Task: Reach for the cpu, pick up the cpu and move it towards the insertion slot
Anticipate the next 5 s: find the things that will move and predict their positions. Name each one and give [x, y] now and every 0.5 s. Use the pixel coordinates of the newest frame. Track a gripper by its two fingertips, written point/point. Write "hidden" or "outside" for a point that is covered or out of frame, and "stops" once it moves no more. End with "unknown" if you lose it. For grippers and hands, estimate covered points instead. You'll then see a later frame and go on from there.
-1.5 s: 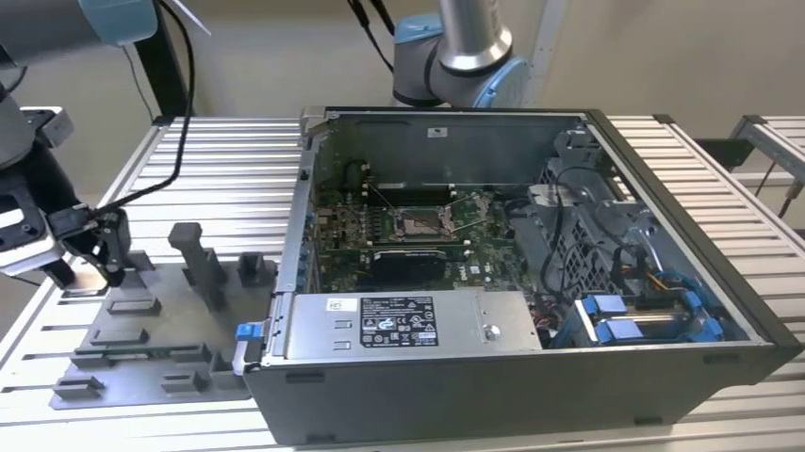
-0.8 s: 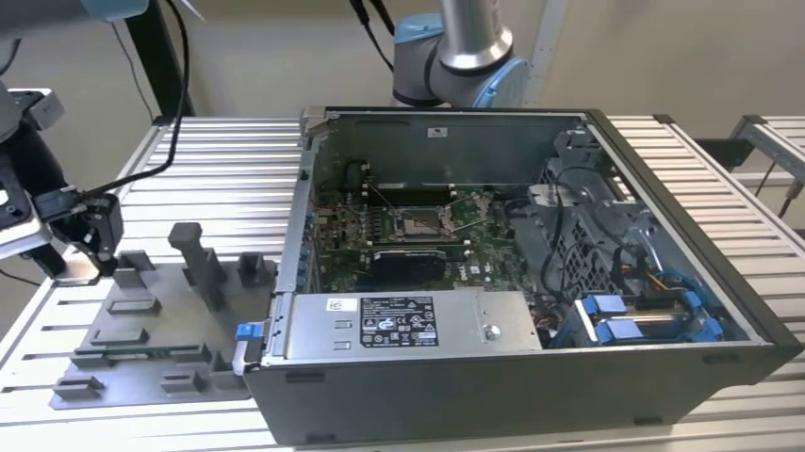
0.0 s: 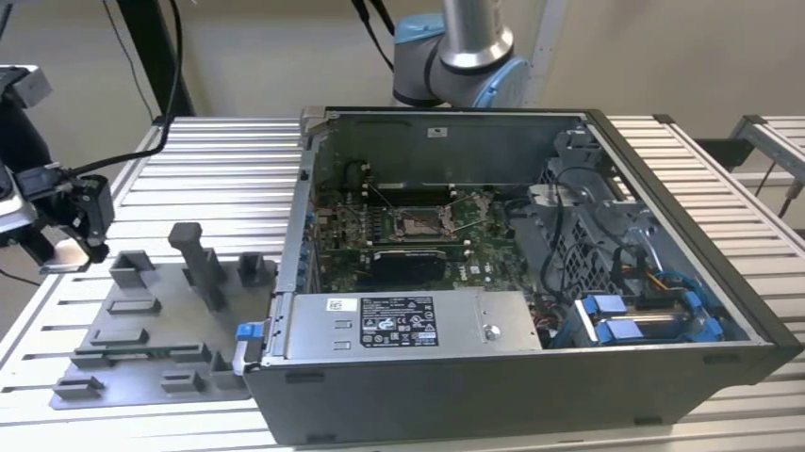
square silver CPU chip: [67, 257] [58, 246] [49, 234] [41, 224] [33, 214] [26, 205] [18, 196] [11, 186] [5, 178] stops
gripper: [73, 254]/[73, 254] [67, 245]/[67, 245] [59, 234]/[59, 234] [52, 224]/[52, 224] [45, 214]/[45, 214] [39, 205]/[39, 205] [33, 197]/[33, 197] [27, 188]/[27, 188] [22, 181]/[22, 181] stops

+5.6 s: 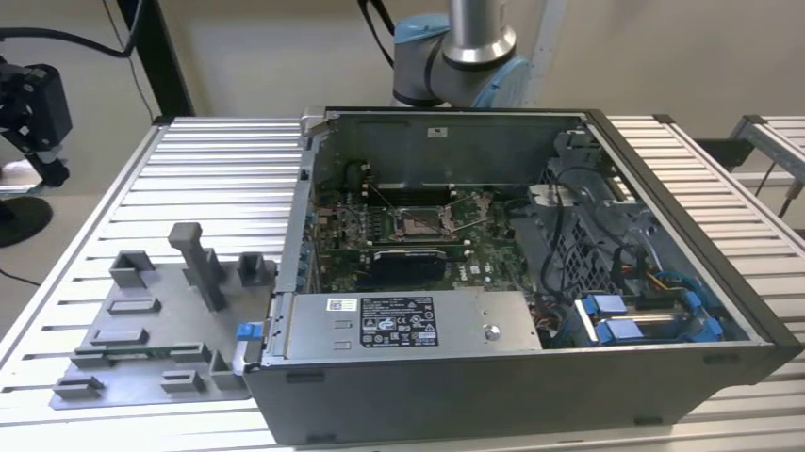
square silver CPU chip: [18, 177] [33, 177] [52, 177] [65, 177] [72, 177] [72, 177] [74, 177] [80, 177] [97, 176] [109, 176] [110, 176]
gripper: [33, 181]/[33, 181] [50, 181]/[50, 181] [69, 181]/[69, 181] [85, 181]/[85, 181] [90, 181]/[90, 181] [90, 181]/[90, 181] [90, 181]/[90, 181] [99, 181]/[99, 181] [119, 181]/[119, 181] [126, 181]/[126, 181] [127, 181]/[127, 181]

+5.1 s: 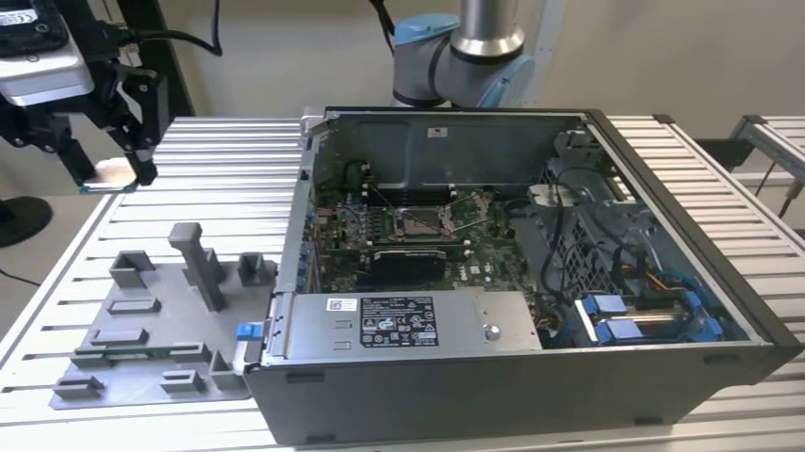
square silver CPU chip: [111, 176] [133, 175] [156, 175] [178, 174] [201, 173] [224, 173] [248, 172] [272, 171] [295, 171] [318, 170] [340, 170]
gripper: [128, 181]/[128, 181] [142, 181]/[142, 181] [163, 181]/[163, 181] [192, 181]/[192, 181] [217, 181]/[217, 181] [240, 181]/[240, 181] [264, 181]/[264, 181] [286, 181]/[286, 181] [308, 181]/[308, 181] [330, 181]/[330, 181] [351, 181]/[351, 181]

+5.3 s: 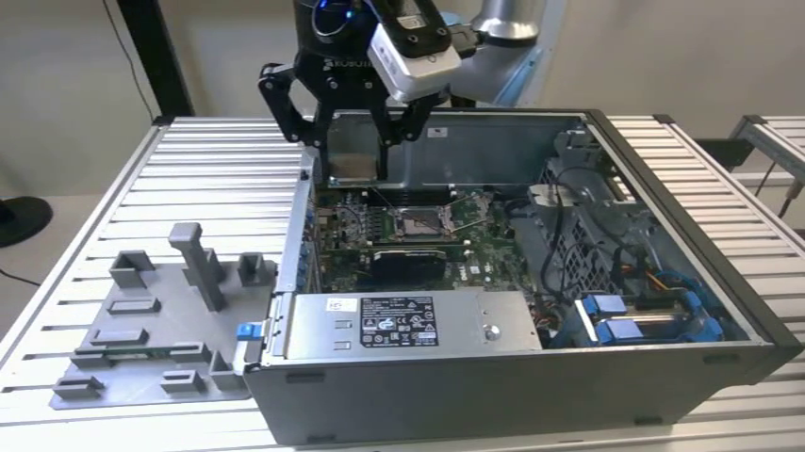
square silver CPU chip: [353, 169] [377, 169] [397, 168] [413, 167] [428, 166] [443, 165] [458, 164] stops
gripper: [364, 181]/[364, 181] [384, 180]/[384, 180] [404, 180]/[404, 180] [419, 180]/[419, 180] [435, 180]/[435, 180] [450, 180]/[450, 180] [462, 180]/[462, 180] stops

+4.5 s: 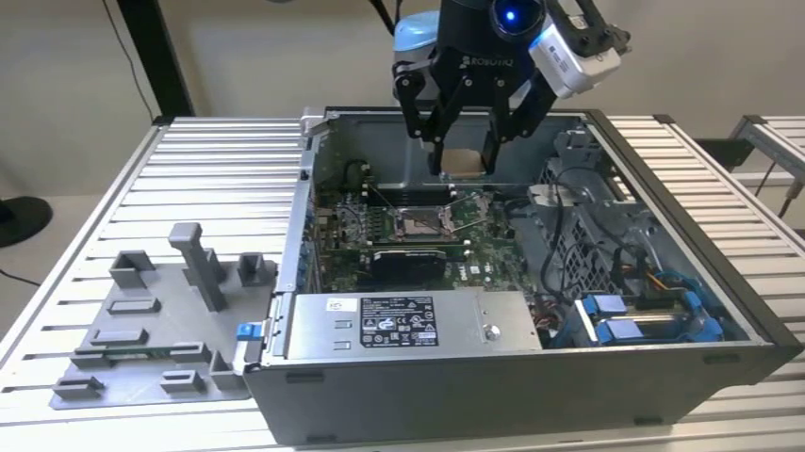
square silver CPU chip: [462, 162] [461, 159] [460, 156] [459, 153] [457, 150] [456, 148] [455, 147] [455, 146] [455, 144] stops
gripper: [465, 178]/[465, 178] [465, 177]/[465, 177] [464, 173]/[464, 173] [463, 169]/[463, 169] [461, 164]/[461, 164] [460, 160]/[460, 160] [460, 160]/[460, 160] [459, 159]/[459, 159] [459, 158]/[459, 158] [458, 155]/[458, 155] [457, 151]/[457, 151]

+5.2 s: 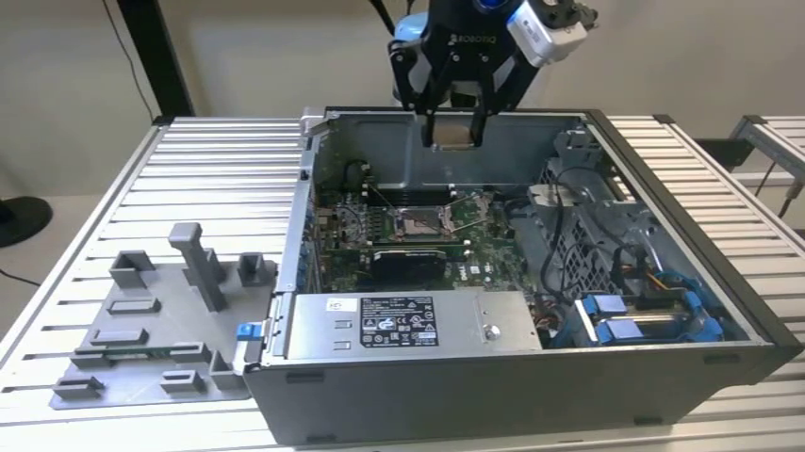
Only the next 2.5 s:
square silver CPU chip: [453, 137] [449, 129] [445, 122] [442, 117] [439, 112] [436, 108]
gripper: [456, 149]/[456, 149] [454, 143]/[454, 143] [450, 133]/[450, 133] [446, 125]/[446, 125] [442, 118]/[442, 118] [440, 114]/[440, 114]

